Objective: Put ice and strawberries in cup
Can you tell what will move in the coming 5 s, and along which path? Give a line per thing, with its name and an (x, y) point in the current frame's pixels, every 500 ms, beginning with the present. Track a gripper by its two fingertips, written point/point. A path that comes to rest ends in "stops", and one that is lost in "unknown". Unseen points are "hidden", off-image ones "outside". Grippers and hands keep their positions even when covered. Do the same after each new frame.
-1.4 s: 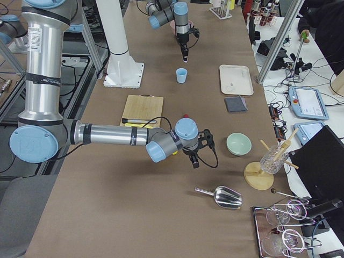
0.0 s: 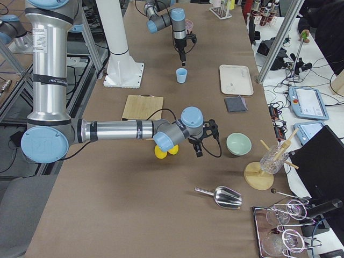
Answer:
robot's left gripper: (181, 62)/(182, 68) (192, 45)/(193, 51) (197, 36)/(197, 42) (197, 36)/(197, 41) (197, 36)/(197, 42) (197, 36)/(197, 42) (197, 36)/(197, 42) (197, 36)/(197, 41) (201, 30)/(200, 36) (202, 26)/(201, 33) (202, 26)/(201, 32)
robot's right gripper: (193, 139)/(198, 155) (194, 112)/(196, 126) (190, 99)/(190, 110) (186, 104)/(187, 115) (186, 109)/(187, 119) (186, 112)/(187, 121) (187, 115)/(187, 118) (189, 95)/(189, 99) (185, 72)/(185, 75) (182, 66)/(182, 69) (182, 67)/(182, 70)

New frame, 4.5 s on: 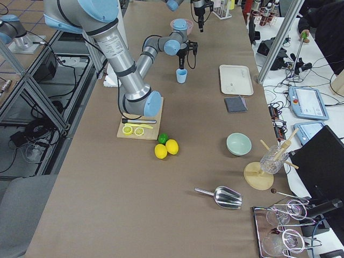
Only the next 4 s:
robot's left gripper: (202, 26)/(201, 33) (202, 26)/(201, 32) (202, 26)/(201, 32) (202, 22)/(201, 28) (202, 7)/(200, 14) outside/(196, 5) outside/(196, 2) outside outside
robot's right gripper: (182, 66)/(182, 70) (182, 67)/(182, 70) (181, 66)/(181, 73) (187, 72)/(188, 81) (197, 96)/(200, 108) (194, 133)/(198, 147) (187, 154)/(190, 171) (179, 164)/(183, 182) (178, 165)/(182, 183)

